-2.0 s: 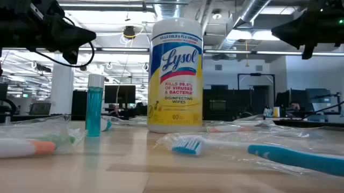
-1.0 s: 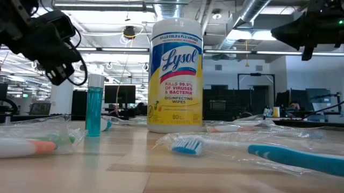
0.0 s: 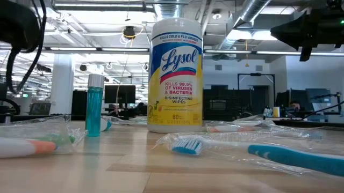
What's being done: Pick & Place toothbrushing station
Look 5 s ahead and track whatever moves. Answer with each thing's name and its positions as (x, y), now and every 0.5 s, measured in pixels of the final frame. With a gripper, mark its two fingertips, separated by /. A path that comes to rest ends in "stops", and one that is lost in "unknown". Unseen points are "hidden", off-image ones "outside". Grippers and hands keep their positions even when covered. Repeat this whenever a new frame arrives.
green toothbrush in clear wrapper: (30, 139) (30, 139) (30, 139) (28, 139) (25, 138) (39, 124) (47, 46) hidden hidden hidden hidden
robot's right gripper: (271, 30)/(271, 33) (271, 30)/(271, 33) (271, 30)/(271, 33) (271, 30)/(271, 33) (271, 30)/(271, 33) (271, 30)/(271, 33) (273, 23)/(272, 26) (260, 7)/(259, 10) outside outside outside

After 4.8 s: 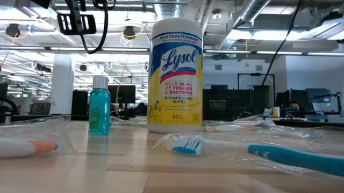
green toothbrush in clear wrapper: hidden hidden hidden hidden hidden hidden (184, 1) (187, 4) (194, 17) (206, 37) (217, 49)
robot's left gripper: outside outside outside outside outside outside outside outside outside outside (132, 3)/outside
robot's right gripper: outside outside outside outside outside outside outside outside (187, 13)/(187, 13) (201, 42)/(201, 42) (215, 57)/(215, 57)

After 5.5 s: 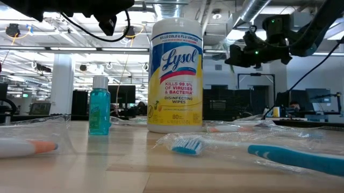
green toothbrush in clear wrapper: (227, 55) (227, 70) (228, 85) (229, 92) (231, 97) (231, 97) (234, 98) stops
robot's right gripper: (225, 62)/(226, 62) (223, 71)/(223, 71) (222, 82)/(222, 82) (225, 86)/(226, 86) (224, 89)/(226, 90) (222, 87)/(225, 89) (222, 81)/(227, 84) (225, 69)/(230, 72) (225, 58)/(229, 61) (224, 54)/(227, 57) (220, 54)/(221, 57)

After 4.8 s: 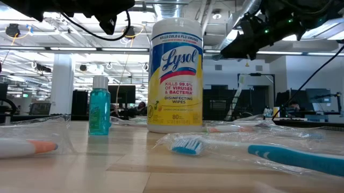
orange and white toothbrush in clear wrapper: (238, 124) (238, 124) (238, 124) (238, 124) (238, 124) (238, 124) (236, 124) (234, 123) (230, 119) (226, 113) (222, 106)
robot's left gripper: (133, 2)/outside (133, 2)/outside (133, 2)/outside (133, 3)/outside (133, 3)/outside (133, 3)/outside (133, 3)/outside (133, 3)/outside (133, 3)/outside (132, 6)/outside (132, 9)/(129, 3)
robot's right gripper: (220, 53)/(222, 56) (222, 56)/(221, 59) (220, 88)/(220, 90) (221, 113)/(221, 114) (223, 116)/(223, 116) (225, 126)/(226, 126) (220, 120)/(220, 120) (222, 121)/(222, 121) (224, 122)/(224, 121) (225, 137)/(225, 135) (216, 113)/(216, 113)

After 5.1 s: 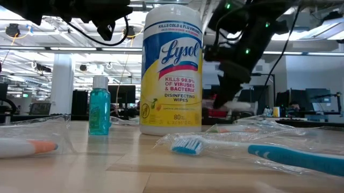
orange and white toothbrush in clear wrapper: (221, 105) (208, 38) (200, 6) hidden hidden hidden hidden hidden (197, 2) (197, 2) hidden
robot's left gripper: (132, 9)/(129, 3) (132, 6)/outside outside outside outside outside outside outside outside outside (186, 3)/(186, 2)
robot's right gripper: (214, 106)/(215, 106) (201, 57)/(202, 57) outside outside outside outside outside outside outside outside outside

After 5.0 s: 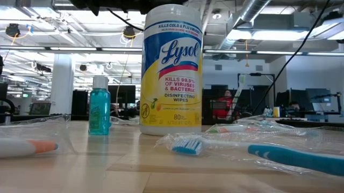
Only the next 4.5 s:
robot's left gripper: (186, 3)/(186, 2) (186, 7)/(186, 7) (185, 10)/(185, 9) (186, 9)/(186, 9) (186, 9)/(186, 9) (185, 10)/(185, 10) (184, 9)/(184, 5) (174, 9)/(174, 5) (172, 16)/(172, 13) (172, 14)/(172, 11)
robot's right gripper: outside outside outside outside outside outside outside outside (189, 21)/(189, 21) (203, 41)/(203, 41)

